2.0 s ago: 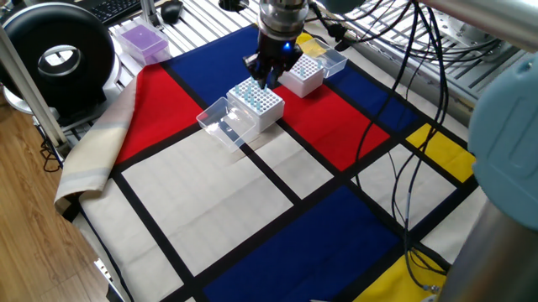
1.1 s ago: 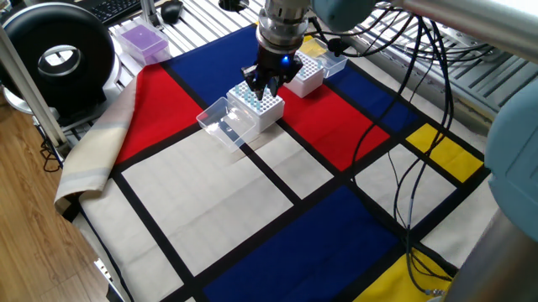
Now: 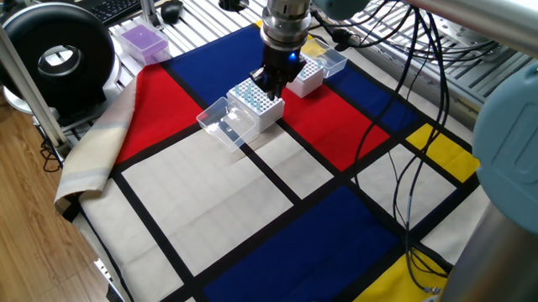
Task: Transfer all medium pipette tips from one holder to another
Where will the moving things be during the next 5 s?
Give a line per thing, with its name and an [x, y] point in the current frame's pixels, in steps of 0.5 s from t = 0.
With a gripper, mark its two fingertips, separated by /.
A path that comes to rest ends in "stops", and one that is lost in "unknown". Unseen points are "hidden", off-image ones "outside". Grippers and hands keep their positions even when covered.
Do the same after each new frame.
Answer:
gripper: [270, 98]/[278, 95] [263, 100]/[272, 97] [253, 102]/[263, 98] [251, 102]/[261, 99] [252, 103]/[262, 100] [254, 106]/[263, 103] [257, 105]/[262, 103] [257, 104]/[262, 102] [258, 98]/[262, 96] [259, 89]/[264, 87] [262, 79]/[266, 78]

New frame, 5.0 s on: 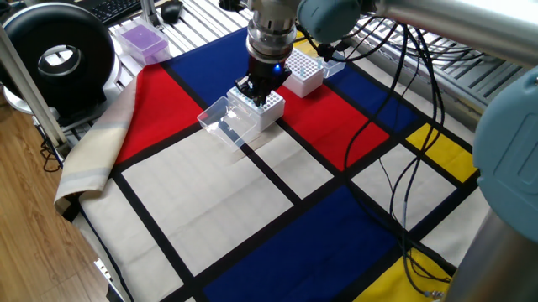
blue pipette tip: [260, 109] [260, 109] [266, 101] [296, 58] [303, 49] [308, 54] [312, 49] [317, 42] stops
gripper: [266, 71]/[270, 70] [278, 57]/[282, 55] [289, 47]/[292, 45] [296, 42]/[299, 40] [301, 42]/[303, 40] [304, 45]/[307, 43] [309, 41]/[311, 39] [313, 35]/[316, 33] [315, 29]/[318, 28] [313, 31]/[315, 30] [312, 36]/[314, 35]

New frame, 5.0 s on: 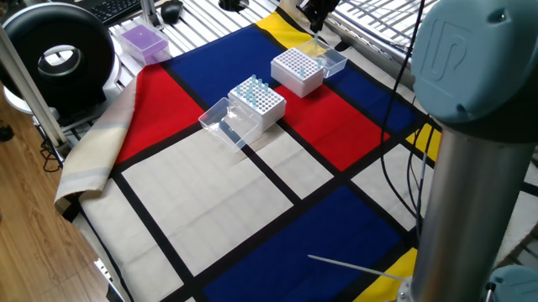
blue pipette tip: [316, 39] [316, 39] [316, 39] [318, 51] [319, 53] [319, 52] [317, 50] [315, 47] [313, 46] [311, 47] [310, 50]
gripper: [313, 31]/[315, 30] [312, 36]/[314, 35] [312, 41]/[314, 39] [314, 42]/[316, 41] [315, 44]/[318, 43] [316, 45]/[318, 44] [316, 45]/[318, 44] [314, 42]/[317, 41] [313, 38]/[315, 37] [311, 37]/[313, 36] [308, 38]/[311, 37]

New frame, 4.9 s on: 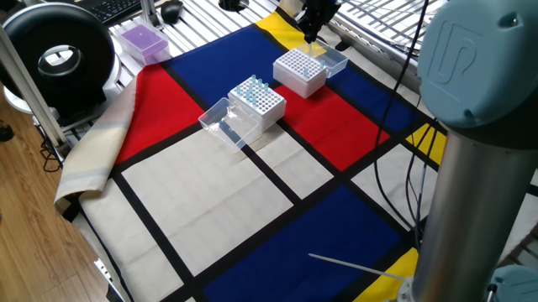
blue pipette tip: [310, 49] [310, 52] [311, 54] [311, 55] [309, 63] [308, 68] stops
gripper: [307, 41]/[310, 40] [308, 44]/[310, 43] [308, 49]/[311, 48] [305, 58]/[313, 56] [304, 61]/[313, 58] [299, 61]/[308, 58] [288, 67]/[298, 64] [292, 69]/[296, 68] [295, 73]/[299, 71] [291, 76]/[296, 73] [277, 82]/[284, 79]

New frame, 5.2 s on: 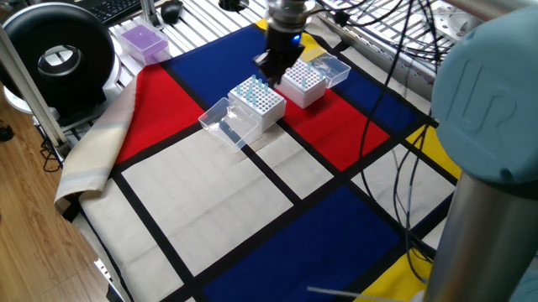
gripper: [270, 85]/[278, 82] [252, 91]/[262, 87] [244, 95]/[254, 90] [243, 97]/[254, 92] [247, 97]/[257, 93] [248, 98]/[258, 94] [249, 100]/[258, 96] [251, 100]/[258, 97] [253, 100]/[258, 97] [252, 97]/[258, 95] [252, 91]/[257, 89]

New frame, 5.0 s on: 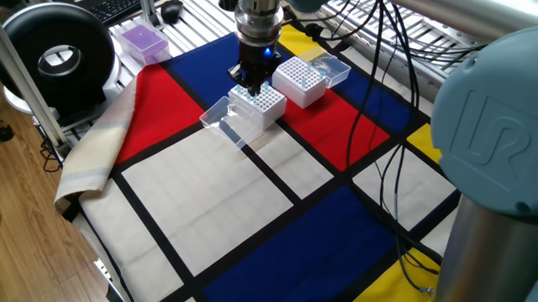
blue pipette tip: [255, 100] [254, 95] [254, 93] [256, 81] [261, 70] [261, 70] [266, 66] [282, 58] [291, 63] stops
gripper: [251, 90]/[257, 87] [251, 82]/[257, 79] [252, 74]/[257, 71] [255, 66]/[260, 64] [267, 54]/[271, 52] [275, 47]/[279, 44] [278, 48]/[282, 45] [284, 53]/[288, 50] [288, 56]/[292, 53] [291, 59]/[295, 56] [293, 61]/[297, 59]

